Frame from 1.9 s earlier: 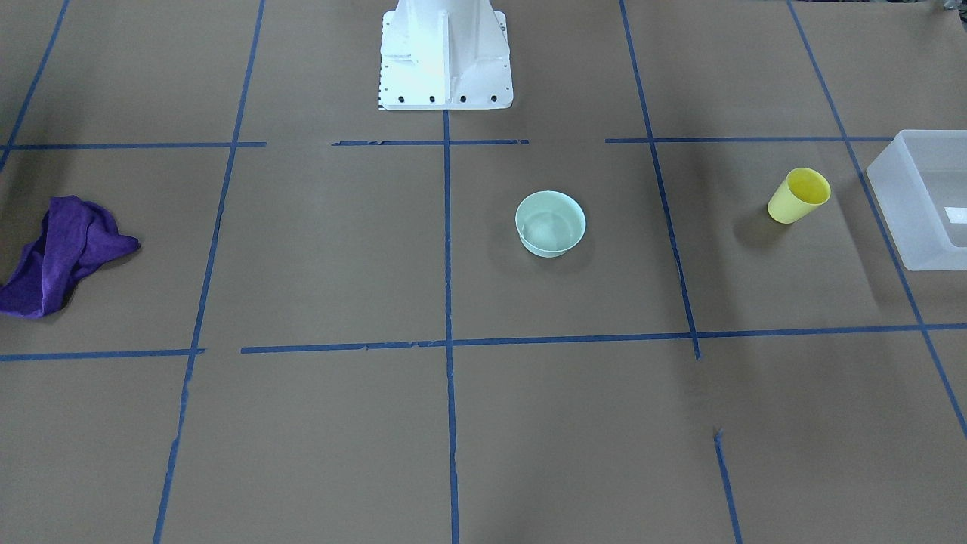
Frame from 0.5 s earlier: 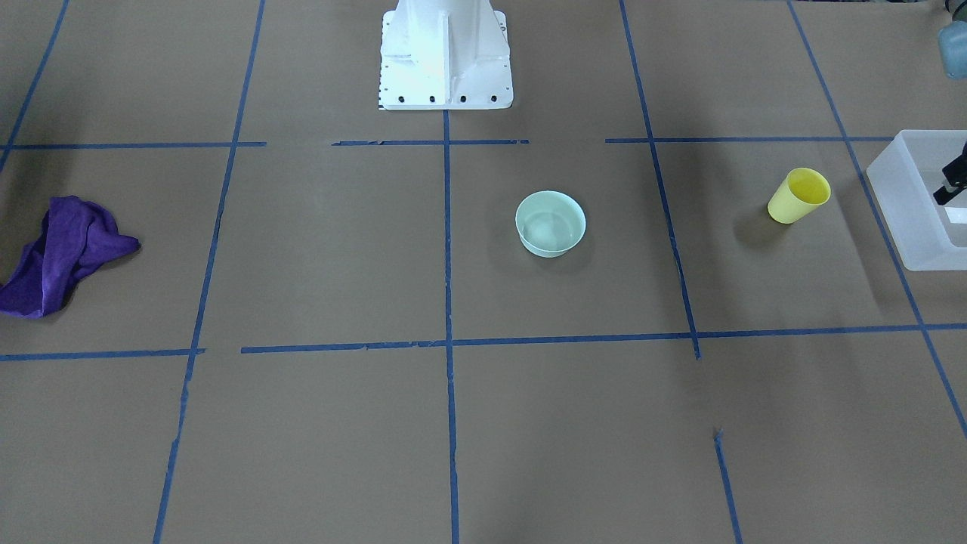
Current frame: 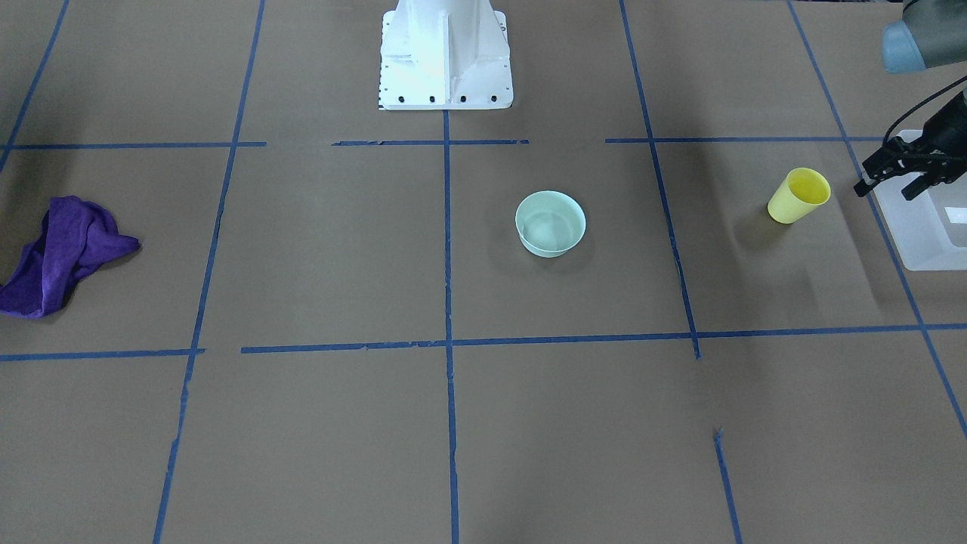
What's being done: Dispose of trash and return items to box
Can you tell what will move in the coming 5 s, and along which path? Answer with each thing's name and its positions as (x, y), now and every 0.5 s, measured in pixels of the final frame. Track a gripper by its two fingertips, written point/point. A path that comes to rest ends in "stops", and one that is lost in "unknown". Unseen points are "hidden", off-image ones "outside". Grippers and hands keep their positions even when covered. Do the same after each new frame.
yellow cup: (798, 196) (798, 196) (798, 196) (798, 196) (798, 196) (807, 191) (821, 184) (836, 176) (896, 183) hidden hidden
robot's left gripper: (905, 197)/(860, 193) (868, 195)/(824, 192) (854, 191)/(810, 188) (846, 188)/(805, 185) (824, 199)/(808, 198) (815, 199)/(814, 199) (829, 182)/(827, 182) (856, 180)/(854, 179) (913, 188)/(911, 187) outside outside
robot's right gripper: outside outside outside outside outside outside outside outside (9, 233)/outside (77, 226)/(20, 236) (104, 218)/(50, 231)

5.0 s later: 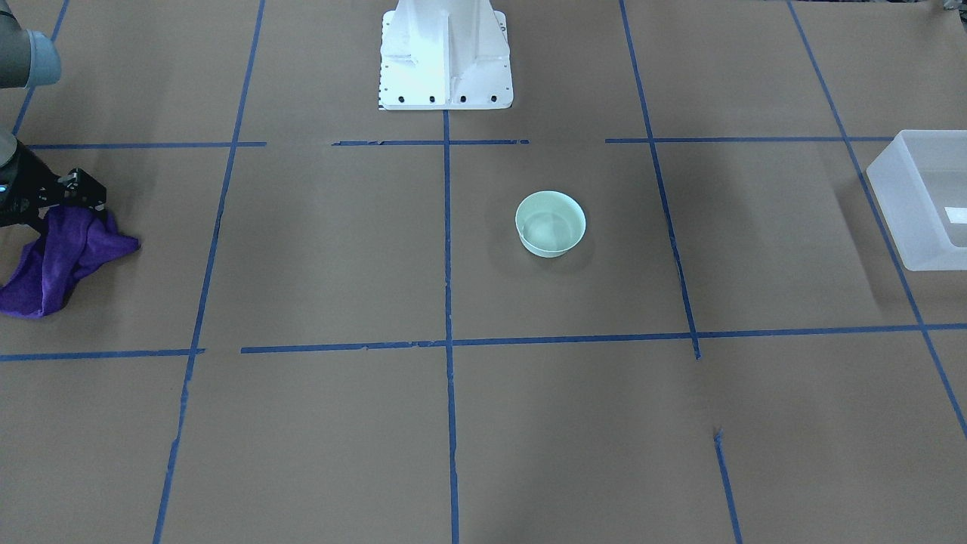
purple cloth: (62, 255) (61, 257) (59, 258) (47, 258) (36, 247) (26, 232) (17, 211) (9, 189) (2, 183) hidden hidden
robot's left gripper: outside outside outside outside outside outside outside outside outside/(956, 199) outside outside
robot's right gripper: (105, 218)/(50, 231) (104, 220)/(50, 232) (85, 228)/(67, 232) (48, 230)/(45, 231) (16, 203)/(13, 203) outside outside outside outside outside outside

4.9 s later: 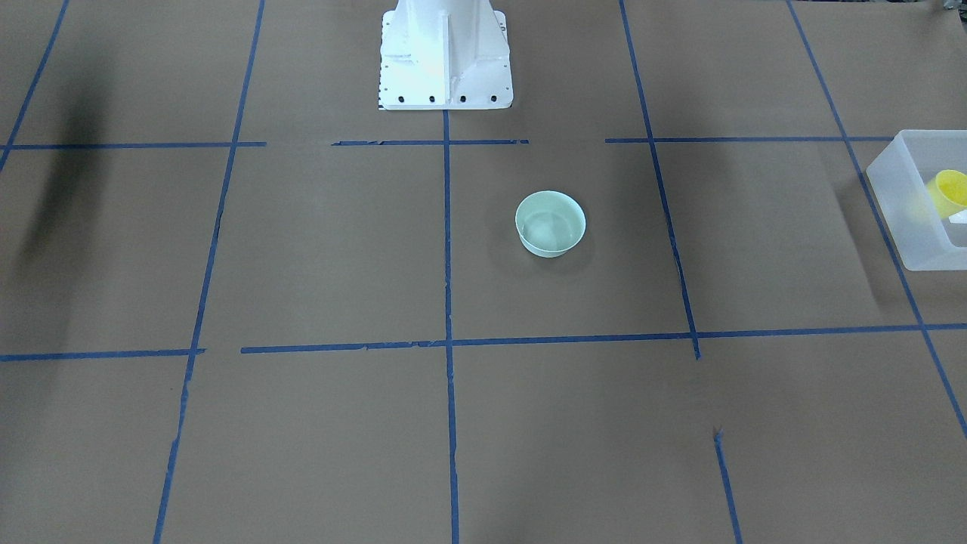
pale green bowl: (550, 224) (550, 224) (550, 224) (550, 224) (550, 224) (550, 224) (550, 224) (550, 224) (554, 224) (591, 225) (628, 226)
robot's left gripper: outside outside/(954, 174) (856, 198)/(802, 190) (770, 203)/(722, 196) (681, 207)/(634, 204) (629, 216)/(581, 219) (608, 219)/(563, 225) (598, 219)/(560, 225) (581, 223)/(571, 225) (582, 211)/(581, 211) (642, 218)/(641, 219)

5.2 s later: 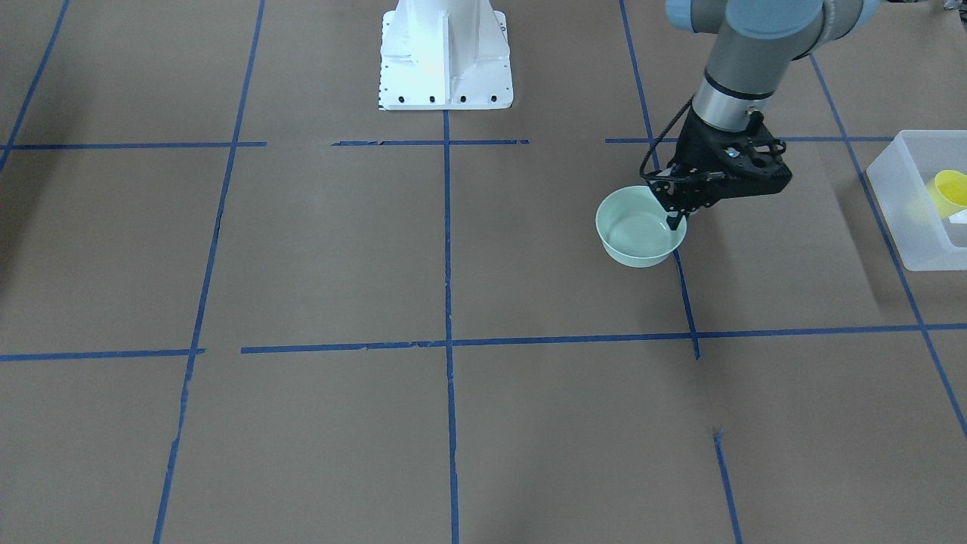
pale green bowl: (641, 227) (748, 231) (896, 240) hidden hidden hidden hidden hidden hidden hidden hidden
robot's left gripper: (674, 226)/(672, 226) (782, 236)/(780, 236) (944, 248)/(942, 248) outside outside outside outside outside outside outside outside

